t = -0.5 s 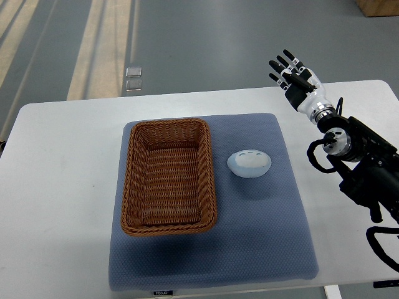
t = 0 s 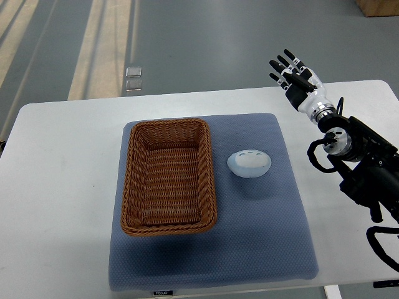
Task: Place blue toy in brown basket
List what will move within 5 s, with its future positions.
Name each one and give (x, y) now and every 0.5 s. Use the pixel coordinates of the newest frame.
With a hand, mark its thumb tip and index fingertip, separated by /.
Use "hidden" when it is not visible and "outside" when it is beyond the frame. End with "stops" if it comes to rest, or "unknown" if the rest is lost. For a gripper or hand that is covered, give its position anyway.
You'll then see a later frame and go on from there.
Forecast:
pale blue plush toy: (249, 164) (249, 164) (249, 164) (249, 164) (249, 164) (249, 164) (249, 164) (249, 163) (248, 162) (246, 161) (214, 141)
five-fingered robot hand: (271, 62)/(285, 50) (272, 60)/(286, 49) (274, 58)/(289, 46) (289, 48)/(306, 30) (266, 68)/(264, 23) (275, 130)/(248, 92) (260, 158)/(232, 126) (256, 172)/(231, 142) (251, 172)/(230, 147) (243, 164)/(233, 149) (211, 145)/(200, 128)

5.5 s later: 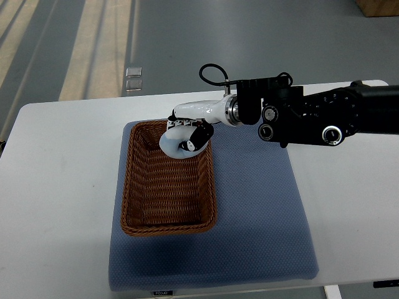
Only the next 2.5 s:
pale blue plush toy: (183, 143) (170, 172) (162, 179) stops
five-fingered robot hand: (180, 146)/(168, 128) (166, 175)/(156, 159) (171, 190)/(145, 156) (163, 133)/(149, 89) (201, 83)/(204, 48) (256, 46)/(275, 28)

